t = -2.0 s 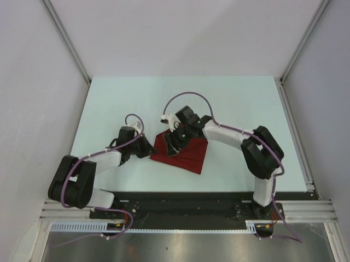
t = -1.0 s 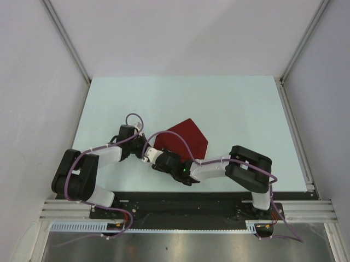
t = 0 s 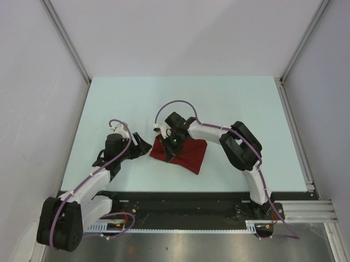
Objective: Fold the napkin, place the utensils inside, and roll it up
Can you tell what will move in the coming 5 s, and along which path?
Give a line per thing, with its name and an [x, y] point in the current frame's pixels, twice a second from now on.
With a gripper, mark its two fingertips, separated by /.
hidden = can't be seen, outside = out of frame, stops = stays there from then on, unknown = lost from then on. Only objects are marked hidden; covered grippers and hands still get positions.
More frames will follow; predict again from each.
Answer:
robot's left gripper: [140, 149]/[151, 146] [149, 150]/[157, 149] [154, 150]/[156, 150] [155, 147]/[155, 147] [156, 147]/[156, 147] [155, 147]/[155, 147] [155, 147]/[155, 147] [156, 144]/[156, 144] stops
robot's right gripper: [168, 161]/[168, 161] [169, 160]/[169, 160] [169, 160]/[169, 160] [167, 155]/[172, 154] [177, 155]/[185, 149] [180, 166]/[187, 158] [184, 165]/[185, 164] [179, 171]/[180, 170] [179, 170]/[182, 169] [181, 159]/[189, 154] [163, 162]/[170, 152]

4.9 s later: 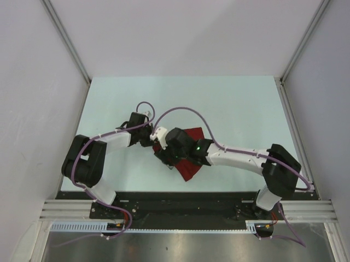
robot's left gripper: [158, 144]/[158, 144] [158, 144]/[158, 144] [158, 143]/[158, 143] [145, 134]/[155, 131] [146, 148]/[158, 145] [149, 150]/[158, 147] [155, 151]/[155, 151] [154, 151]/[154, 151] [154, 151]/[154, 151] [154, 149]/[154, 149] [143, 141]/[153, 136]
robot's right gripper: [164, 161]/[171, 150] [165, 162]/[170, 153] [168, 161]/[173, 153] [169, 159]/[171, 156] [167, 164]/[169, 162] [167, 166]/[169, 165] [171, 163]/[176, 158] [177, 175]/[186, 164] [178, 175]/[185, 164] [174, 166]/[178, 160] [173, 166]/[174, 165]

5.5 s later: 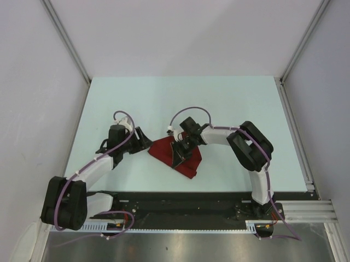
robot's left gripper: [143, 146]/[152, 142] [150, 148]/[157, 145] [156, 146]/[156, 146] [157, 145]/[157, 145] [157, 145]/[157, 145] [151, 144]/[159, 140] [145, 146]/[155, 142] [150, 146]/[159, 142] [158, 145]/[158, 145] stops
robot's right gripper: [173, 167]/[174, 167] [175, 165]/[176, 165] [174, 158]/[178, 159] [161, 154]/[168, 147] [168, 162]/[174, 153] [170, 158]/[172, 155] [167, 163]/[169, 162] [167, 163]/[168, 163] [169, 159]/[173, 159] [158, 160]/[166, 151] [165, 163]/[171, 155]

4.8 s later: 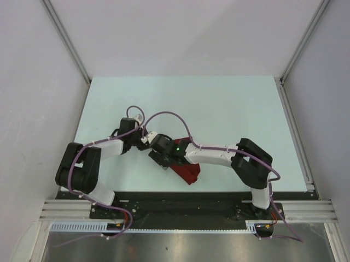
robot's left gripper: [157, 145]/[157, 145] [157, 145]/[157, 145] [147, 140]/[156, 135] [151, 145]/[161, 140] [158, 147]/[164, 144] [158, 145]/[165, 141] [156, 144]/[165, 140] [150, 142]/[160, 136] stops
robot's right gripper: [163, 163]/[169, 155] [166, 163]/[171, 157] [169, 160]/[171, 158] [169, 159]/[171, 159] [172, 152]/[179, 151] [158, 162]/[165, 154] [162, 169]/[171, 162] [167, 166]/[176, 158] [171, 161]/[180, 153] [174, 151]/[184, 143] [177, 153]/[181, 150]

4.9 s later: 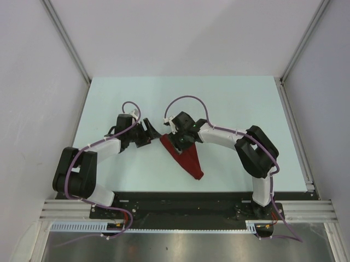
robot's left gripper: [151, 141]/[161, 136] [153, 143]/[163, 137] [160, 146]/[168, 142] [165, 145]/[165, 144] [165, 144]/[166, 144] [164, 145]/[167, 143] [153, 141]/[163, 136] [161, 144]/[171, 140] [167, 143]/[169, 142] [168, 141]/[170, 141] [167, 141]/[171, 139]
robot's right gripper: [177, 152]/[183, 147] [176, 155]/[178, 154] [172, 157]/[174, 156] [171, 152]/[179, 147] [170, 166]/[179, 155] [175, 161]/[179, 156] [175, 160]/[178, 158] [178, 158]/[180, 158] [177, 150]/[185, 148] [169, 163]/[178, 151] [176, 158]/[184, 149]

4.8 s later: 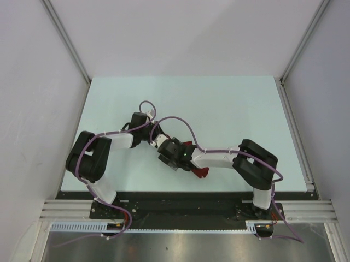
dark red cloth napkin: [187, 156] [189, 154] [193, 151] [190, 154] [191, 154] [191, 154] [192, 153] [192, 151] [192, 152] [189, 154] [189, 154]
robot's left gripper: [168, 141]/[170, 140] [163, 140]/[172, 136] [155, 134]/[164, 129] [165, 139]/[174, 135] [173, 140]/[174, 139] [173, 139]/[174, 138] [173, 138]/[176, 137] [168, 134]/[174, 131] [160, 128]/[168, 124] [136, 120]/[147, 114] [114, 119]/[131, 118]
robot's right gripper: [175, 161]/[183, 150] [178, 154]/[186, 147] [185, 149]/[188, 147] [181, 151]/[184, 151] [180, 146]/[187, 147] [170, 159]/[179, 149] [179, 158]/[188, 148] [183, 152]/[192, 142] [185, 151]/[194, 141] [178, 148]/[190, 137] [213, 131]/[228, 128]

